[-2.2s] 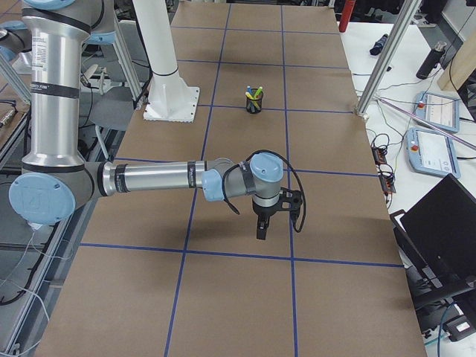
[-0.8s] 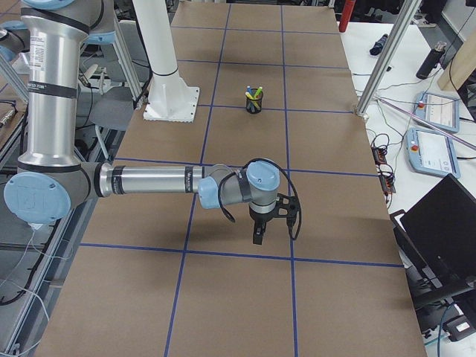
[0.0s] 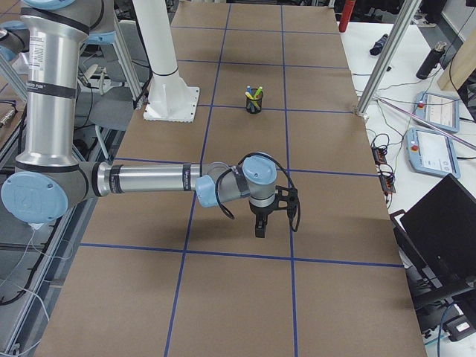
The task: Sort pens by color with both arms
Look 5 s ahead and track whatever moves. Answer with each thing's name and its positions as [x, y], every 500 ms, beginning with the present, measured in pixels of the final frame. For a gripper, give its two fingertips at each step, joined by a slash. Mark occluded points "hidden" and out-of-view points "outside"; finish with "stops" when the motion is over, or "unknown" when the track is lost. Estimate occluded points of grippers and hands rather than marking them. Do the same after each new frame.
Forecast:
robot's right gripper: [265, 208]/[262, 232] [268, 181]/[268, 203] [277, 140]/[279, 159] [273, 101]/[274, 116] [261, 82]/[264, 93] [257, 74]/[262, 81] [249, 80]/[254, 84] [245, 84]/[250, 88] [246, 85]/[251, 88] [247, 86]/[252, 89] [248, 89]/[251, 91]

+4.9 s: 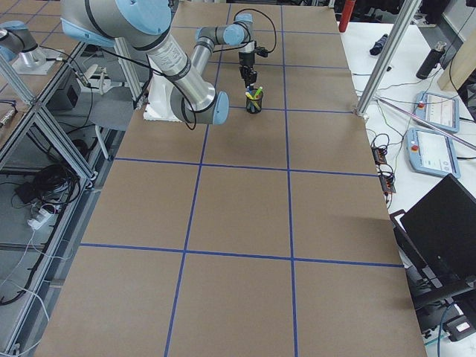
blue marker pen: [252, 98] [253, 97] [254, 94] [264, 76] [290, 83] [310, 98] [313, 114] [313, 122] [310, 123] [307, 123] [305, 125]
robot's right gripper: [248, 89]/[251, 91] [249, 88]/[251, 89] [250, 75]/[251, 76] [255, 63]/[257, 64] [287, 68]/[288, 69] [312, 91]/[313, 93] [313, 111]/[314, 113] [306, 118]/[307, 121] [304, 120]/[304, 122] [299, 118]/[300, 120] [298, 115]/[299, 118]

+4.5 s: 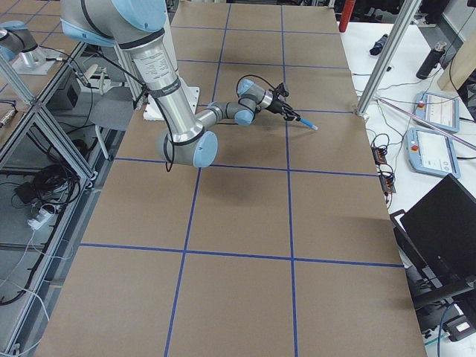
robot's left gripper: outside outside outside [280, 2]/[283, 8] [280, 24]/[286, 30] [274, 48]/[281, 57] [273, 68]/[281, 81] [261, 83]/[268, 97] [258, 89]/[263, 100] [258, 92]/[262, 99] [259, 94]/[260, 97]
robot's right gripper: [300, 118]/[300, 120] [298, 115]/[299, 118] [295, 102]/[299, 113] [297, 102]/[302, 116] [296, 128]/[299, 146] [294, 154]/[296, 174] [291, 168]/[295, 189] [288, 175]/[292, 195] stops

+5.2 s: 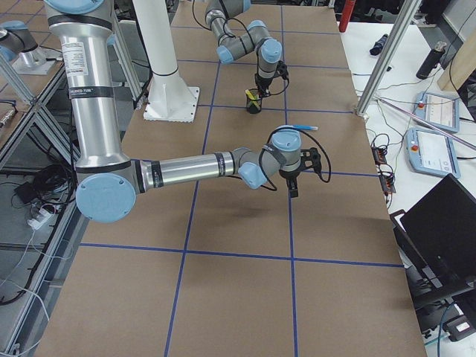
white marker with red cap: hidden hidden hidden [303, 86] [306, 94] [308, 103] [308, 109] [306, 112] [305, 115] stops
robot's left gripper: [259, 93]/[261, 96] [265, 81]/[267, 84] [279, 68]/[280, 70] [299, 76]/[300, 78] [306, 93]/[307, 95] [304, 99]/[305, 101] [304, 102]/[305, 104] [303, 102]/[304, 105] [302, 96]/[304, 102] [303, 64]/[304, 71] [302, 36]/[301, 42]
robot's right gripper: [289, 173]/[293, 193] [291, 172]/[296, 192] [295, 168]/[300, 188] [300, 164]/[306, 183] [302, 163]/[308, 182] [302, 163]/[309, 181] [303, 164]/[309, 182] [305, 161]/[311, 179] [309, 153]/[315, 171] [304, 119]/[306, 136] [283, 85]/[284, 99]

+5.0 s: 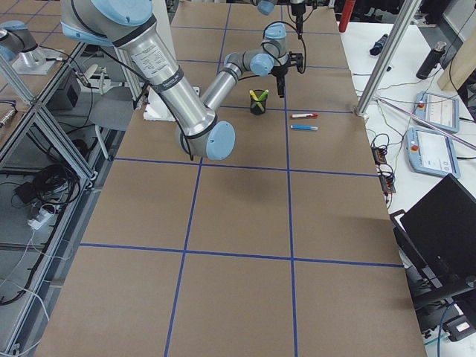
green highlighter pen: [260, 99] [260, 99] [260, 99] [260, 99] [260, 99] [260, 98] [266, 90] [271, 82] [278, 76] [293, 80] [309, 85]
robot's left gripper: [302, 34]/[301, 40] [294, 23]/[293, 27] stops
robot's right gripper: [282, 84]/[283, 98] [275, 77]/[277, 89] [270, 81]/[274, 91] [266, 86]/[271, 94] [264, 89]/[267, 94] [264, 90]/[267, 94] [267, 89]/[268, 91] [274, 73]/[275, 75] [288, 65]/[290, 67] [310, 73]/[311, 75] [315, 74]/[315, 76]

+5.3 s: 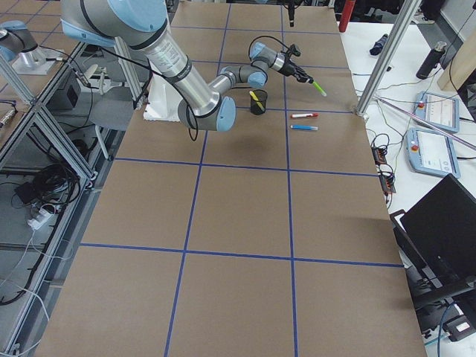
green highlighter pen: [318, 88] [316, 90] [313, 93] [309, 95] [302, 98] [297, 99] [297, 97] [297, 97] hidden hidden hidden
robot's left gripper: [292, 22]/[292, 26] [293, 21]/[292, 26] [293, 22]/[292, 26] [293, 22]/[292, 26] [293, 22]/[293, 26] [293, 23]/[294, 28] [293, 33]/[296, 39] [284, 56]/[288, 62] [265, 68]/[267, 76] [255, 79]/[256, 88] [256, 88]/[257, 95]
robot's right gripper: [312, 80]/[313, 82] [311, 84]/[312, 86] [307, 86]/[308, 87] [303, 87]/[305, 88] [301, 85]/[303, 87] [298, 78]/[303, 82] [305, 87]/[312, 95] [306, 110]/[313, 124] [306, 126]/[308, 143] [306, 139]/[307, 155] [301, 144]/[303, 161]

